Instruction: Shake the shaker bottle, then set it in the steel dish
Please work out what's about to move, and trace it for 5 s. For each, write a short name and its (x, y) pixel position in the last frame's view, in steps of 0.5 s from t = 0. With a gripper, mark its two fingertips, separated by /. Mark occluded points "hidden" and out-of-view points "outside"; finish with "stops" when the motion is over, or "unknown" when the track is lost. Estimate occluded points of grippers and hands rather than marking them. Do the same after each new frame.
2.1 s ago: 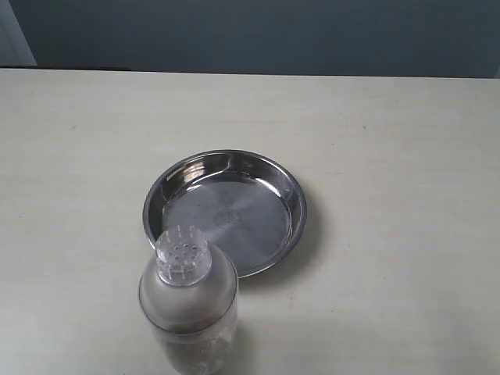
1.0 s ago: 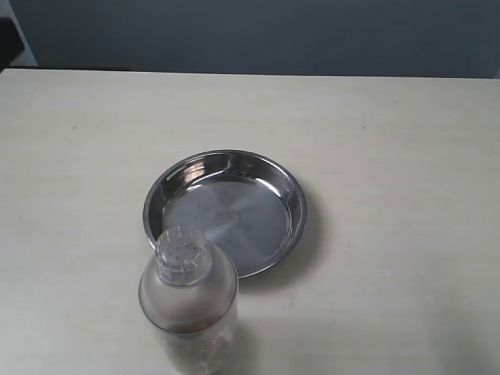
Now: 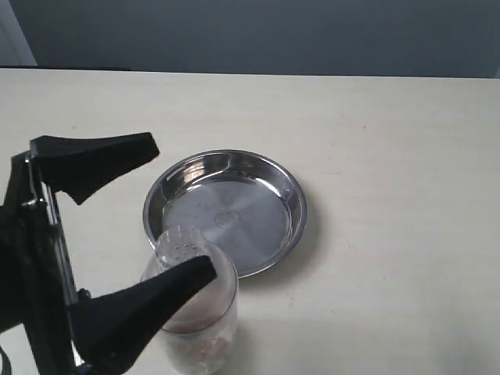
clear plastic shaker bottle: (189, 301) (189, 301) (186, 294) (189, 291) (189, 291) (191, 289) (196, 285) (200, 277) (198, 270) (202, 232) (205, 195)
robot's left gripper: (154, 139)/(205, 262) (185, 175)/(235, 267) (189, 219)/(234, 291) (196, 227)/(237, 294) (197, 243)/(240, 324) (202, 249)/(245, 326) (201, 253)/(246, 321) (204, 246)/(245, 300) (206, 248)/(246, 303) (211, 253)/(249, 312) (189, 124)/(247, 183)

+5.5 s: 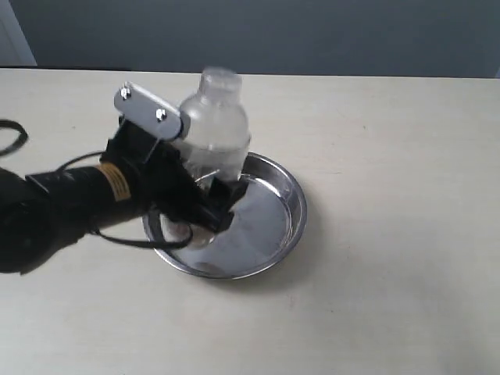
clear plastic shaker bottle: (209, 158) (220, 62) (225, 106) (222, 116) (217, 131) (218, 146) (226, 140) (202, 120) (212, 89) (211, 52) (215, 77)
robot's left gripper: (195, 139)/(248, 171) (217, 84)/(275, 115) (205, 1)/(276, 25) (209, 69)/(270, 92) (206, 38)/(271, 61) (190, 89)/(249, 105) (192, 115)/(248, 134) (188, 109)/(244, 130) (200, 131)/(253, 154) (206, 91)/(263, 119) (221, 78)/(278, 106)

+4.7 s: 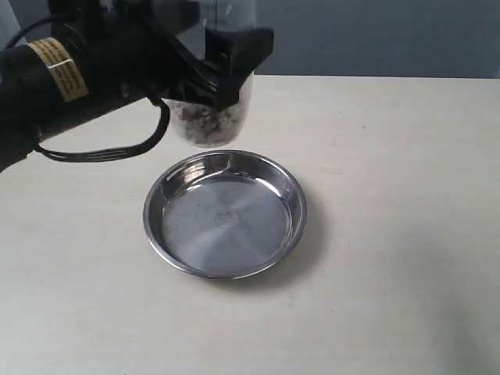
clear plastic shaker bottle: (209, 39) (218, 97) (223, 119) (220, 72) (221, 89) (221, 72) (220, 82) (217, 140) (226, 80) (232, 181) (238, 114)
robot's left gripper: (208, 11)/(275, 40) (223, 95)/(278, 123) outside/(285, 13) (220, 45)/(281, 71) (225, 85)/(281, 113) (221, 133)/(272, 160) (215, 143)/(266, 167) (214, 140)/(266, 166) (229, 143)/(278, 175) (230, 160)/(277, 194) (237, 112)/(288, 145)

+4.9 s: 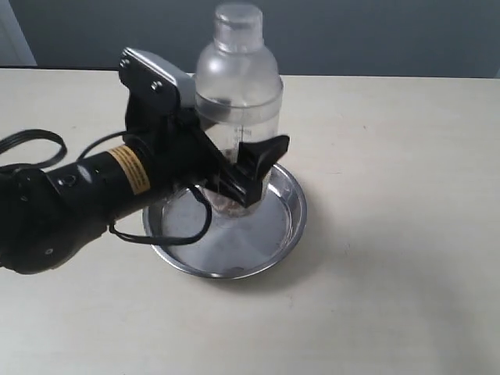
clear plastic shaker bottle: (237, 112) (244, 121) (223, 123) (225, 170) (227, 173) (230, 176) stops
robot's left gripper: (234, 101)/(288, 133) (241, 105)/(293, 137) (219, 106)/(272, 133) (216, 148)/(264, 173) (226, 151)/(278, 190) (216, 132)/(269, 169) (210, 67)/(272, 114) (64, 11)/(65, 12) outside outside outside

